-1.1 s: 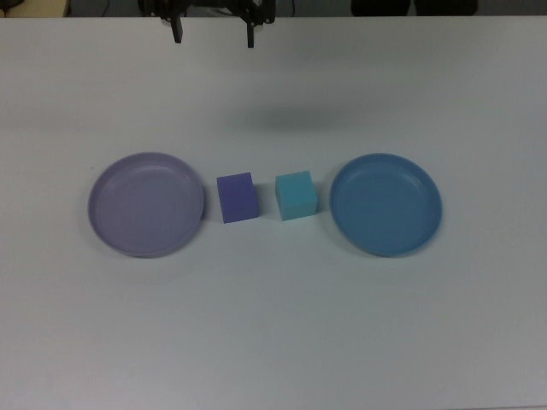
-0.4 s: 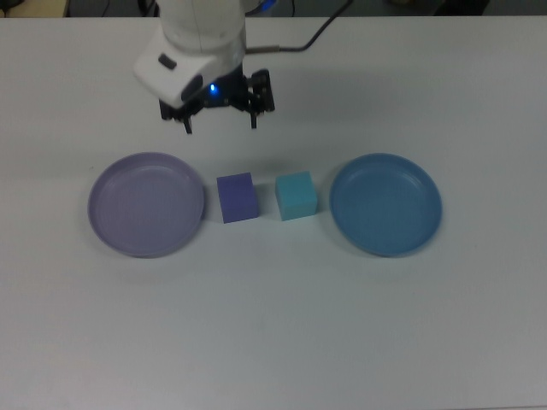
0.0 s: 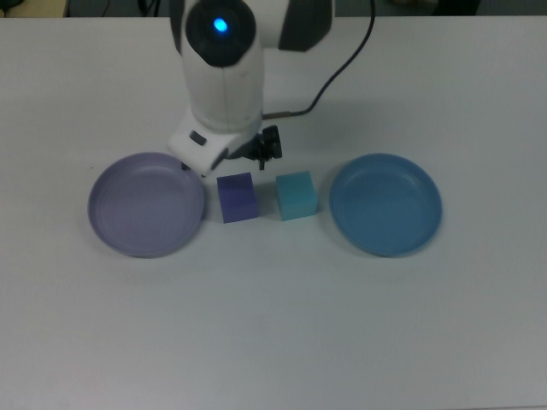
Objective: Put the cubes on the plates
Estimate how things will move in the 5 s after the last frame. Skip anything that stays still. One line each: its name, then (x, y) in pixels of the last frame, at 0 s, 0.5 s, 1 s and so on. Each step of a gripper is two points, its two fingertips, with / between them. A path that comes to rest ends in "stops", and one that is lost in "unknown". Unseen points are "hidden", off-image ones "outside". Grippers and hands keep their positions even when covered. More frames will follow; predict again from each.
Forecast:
purple cube: (238, 197) (238, 197) (237, 198) (235, 199) (230, 201) (230, 201) (206, 199) (169, 196) (145, 196) stops
gripper: (206, 172)/(259, 166) (219, 192)/(268, 186) (211, 192)/(258, 188) (221, 193)/(250, 191) (215, 194)/(241, 192) (207, 196)/(255, 192) (209, 199)/(241, 197) (154, 188)/(187, 190) (122, 184)/(169, 190) (182, 183)/(235, 184) (262, 184)/(312, 182)

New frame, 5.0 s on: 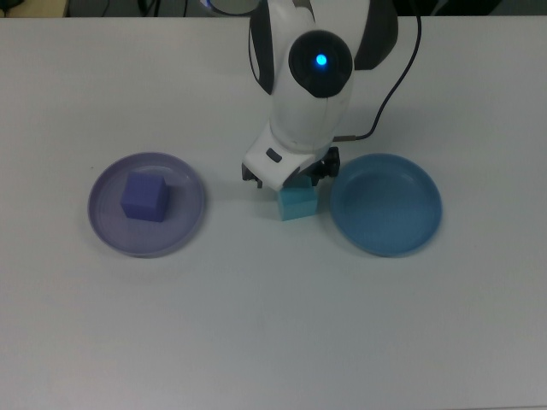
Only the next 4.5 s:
light blue cube: (296, 196) (293, 196) (286, 196) (311, 189) (395, 187) (389, 198) (386, 205) stops
gripper: (261, 183)/(311, 181) (266, 190)/(311, 187) (270, 192)/(302, 190) (294, 181)/(327, 180) (376, 181)/(407, 177) (369, 185)/(409, 182) (340, 146)/(394, 149) (245, 58)/(307, 65) (179, 45)/(240, 55) (160, 37)/(221, 48)

